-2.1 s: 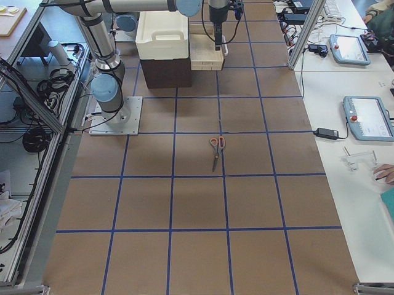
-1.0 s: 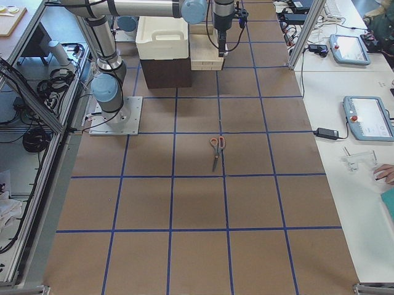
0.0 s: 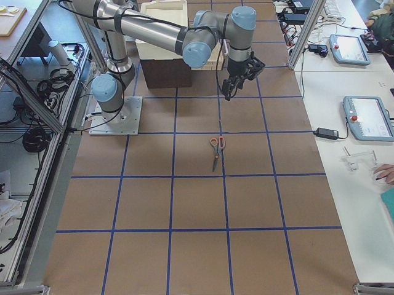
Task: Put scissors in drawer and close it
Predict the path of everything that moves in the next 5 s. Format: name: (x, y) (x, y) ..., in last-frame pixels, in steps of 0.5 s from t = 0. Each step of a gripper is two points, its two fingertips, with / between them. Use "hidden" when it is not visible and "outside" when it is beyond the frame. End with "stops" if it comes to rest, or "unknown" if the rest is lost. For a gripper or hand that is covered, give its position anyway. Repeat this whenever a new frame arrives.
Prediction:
robot's right gripper: (240, 88)/(229, 99) (239, 102)/(221, 106) (235, 119)/(216, 122) (224, 143)/(206, 145) (224, 150)/(206, 151) (228, 149)/(210, 150) (229, 150)/(211, 150) (226, 152)/(210, 152) stops

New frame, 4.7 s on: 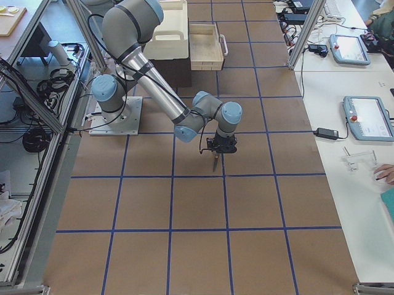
orange-handled scissors: (217, 152) (217, 152) (217, 152) (217, 152) (217, 152) (217, 152) (218, 147) (221, 133) (224, 119) (224, 92) (222, 62)
robot's right gripper: (224, 151)/(212, 151) (223, 152)/(211, 152) (222, 153)/(211, 152) (221, 153)/(212, 153) (220, 153)/(212, 153) (219, 153)/(214, 153) (220, 152)/(214, 152) (224, 145)/(219, 145) (228, 124)/(222, 125) (227, 91)/(221, 92) (224, 61)/(219, 61)

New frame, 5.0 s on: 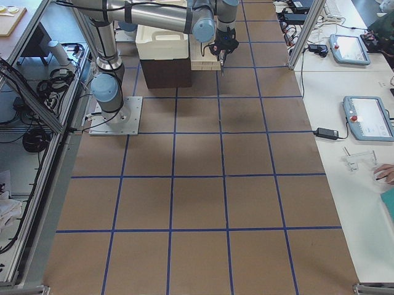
orange-handled scissors: (222, 60) (217, 52) (213, 45) (209, 41) (208, 43) (207, 45) stops
robot's right gripper: (224, 59)/(218, 60) (217, 47)/(212, 48) (215, 42)/(210, 42) (212, 41)/(207, 41) (211, 43)/(206, 43) (209, 44)/(204, 44) (208, 46)/(203, 45) (207, 46)/(202, 46) (208, 46)/(201, 46) (210, 44)/(198, 43) (213, 37)/(200, 38)

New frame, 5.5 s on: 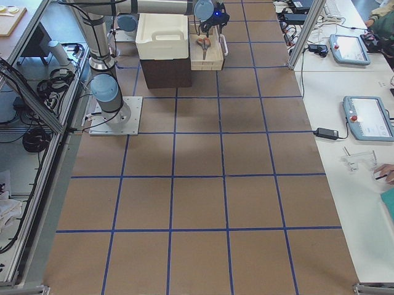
robot's left gripper: outside outside (231, 4)/(233, 11) (234, 22)/(236, 30) (234, 33)/(236, 41) (230, 38)/(232, 46) (225, 36)/(227, 45) (221, 34)/(223, 43) (227, 32)/(229, 40) (226, 37)/(228, 46) (220, 37)/(223, 46)
robot's right gripper: (220, 33)/(208, 37) (225, 41)/(214, 49) (220, 37)/(212, 48) (217, 33)/(214, 46) (217, 35)/(217, 47) (215, 38)/(216, 49) (210, 35)/(211, 47) stops

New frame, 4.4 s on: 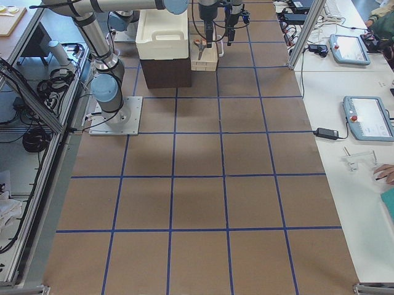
wooden drawer with white handle: (202, 47) (199, 47) (197, 47) (194, 47) (190, 47) (185, 47) (182, 47) stops
robot's left gripper: (227, 37)/(229, 46) (221, 37)/(223, 46) (217, 36)/(220, 45) (213, 36)/(216, 46) (209, 36)/(211, 46) (203, 35)/(205, 45) (199, 36)/(201, 46) (197, 36)/(200, 46) (196, 36)/(198, 47) (194, 36)/(198, 47) (197, 34)/(201, 45)

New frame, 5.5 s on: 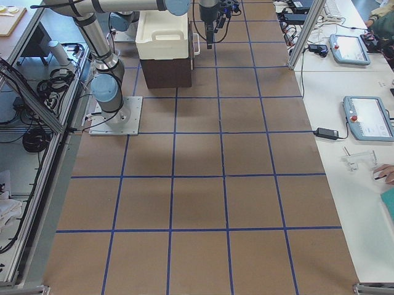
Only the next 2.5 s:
robot's left gripper: (211, 24)/(215, 33) (224, 8)/(226, 16) outside outside outside outside

